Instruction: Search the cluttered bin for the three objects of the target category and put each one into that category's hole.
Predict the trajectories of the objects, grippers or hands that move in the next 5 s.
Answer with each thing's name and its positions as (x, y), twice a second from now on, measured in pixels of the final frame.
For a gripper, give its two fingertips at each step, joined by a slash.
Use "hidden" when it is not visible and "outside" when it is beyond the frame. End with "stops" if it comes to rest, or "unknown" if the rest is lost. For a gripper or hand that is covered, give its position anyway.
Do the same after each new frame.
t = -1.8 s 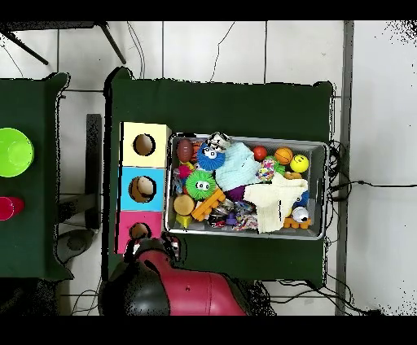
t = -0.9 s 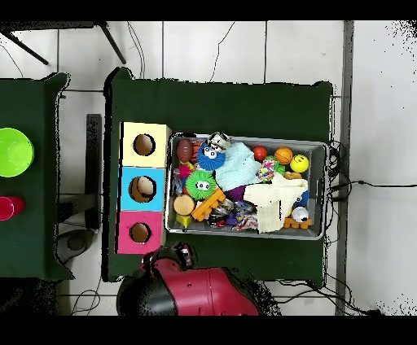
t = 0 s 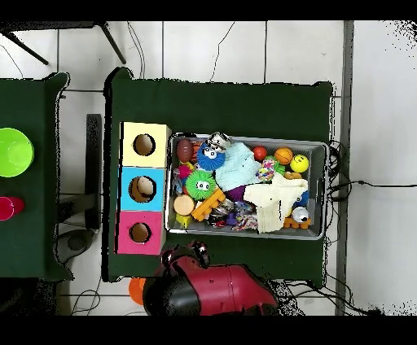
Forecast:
gripper: (184, 244)/(197, 240) (186, 243)/(199, 240) (189, 243)/(202, 239) (191, 243)/(204, 240) (199, 243)/(212, 238) (215, 250)/(228, 246) (225, 252)/(237, 248) (227, 248)/(239, 243) (231, 244)/(242, 239) (238, 236)/(249, 231) (237, 226)/(247, 220)

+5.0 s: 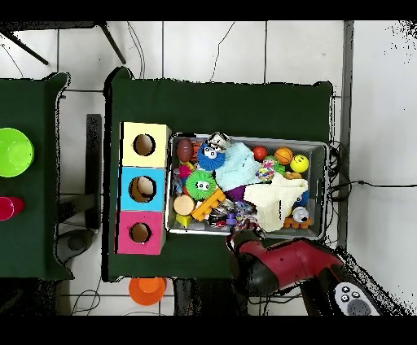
gripper: (237, 228)/(248, 222) (233, 217)/(244, 211) (235, 215)/(245, 209) (238, 220)/(248, 213) (240, 223)/(249, 217) (245, 220)/(247, 220) (246, 220)/(246, 220) (244, 219)/(244, 219) (227, 210)/(227, 210) (196, 198)/(196, 198) (160, 197)/(160, 197)

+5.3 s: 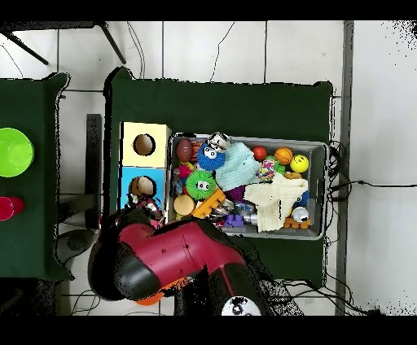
multicolored patterned cloth: (147, 208) (140, 193) (143, 182) (142, 171) (141, 159) (143, 153) (145, 151) (145, 149) (145, 148) (144, 147) (142, 145)
gripper: (139, 196)/(139, 196) (130, 181)/(130, 181) (143, 174)/(143, 174) (143, 160)/(143, 160) (137, 147)/(137, 147) (141, 140)/(141, 140) (145, 145)/(145, 145) (145, 145)/(145, 145) (144, 144)/(144, 144) (142, 142)/(142, 142) (137, 143)/(146, 139)

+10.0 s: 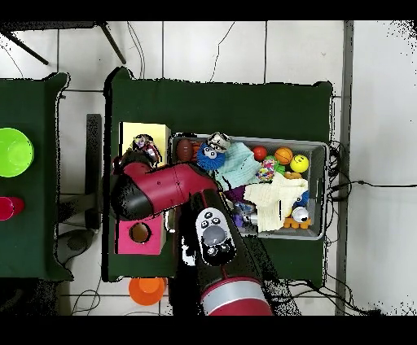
gripper: (134, 147)/(146, 140) (131, 144)/(144, 137) (135, 147)/(142, 143) (145, 162)/(145, 162) (144, 170)/(144, 170) (141, 169)/(141, 169) (131, 167)/(131, 167) (125, 165)/(125, 165) (130, 156)/(130, 156) (135, 147)/(135, 147) (137, 145)/(137, 145)

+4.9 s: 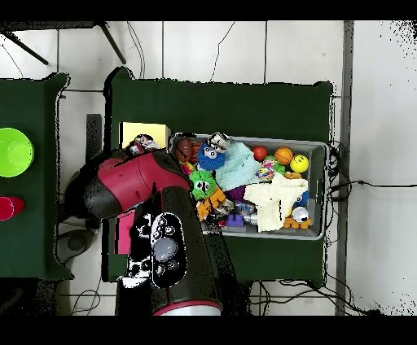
green bowl: (10, 152) (10, 152) (10, 152) (11, 152) (18, 154) stops
pink cup: (8, 208) (8, 208) (8, 208) (8, 208) (17, 215) (26, 224) (25, 229) (18, 236) (12, 240) stops
gripper: (135, 144)/(135, 144) (138, 148)/(138, 148) (140, 150)/(140, 150) (138, 150)/(138, 150) (139, 148)/(139, 148) (141, 147)/(141, 147) (146, 147)/(146, 147) (145, 146)/(145, 146) (142, 141)/(142, 141) (138, 132)/(138, 132) (141, 132)/(141, 132)

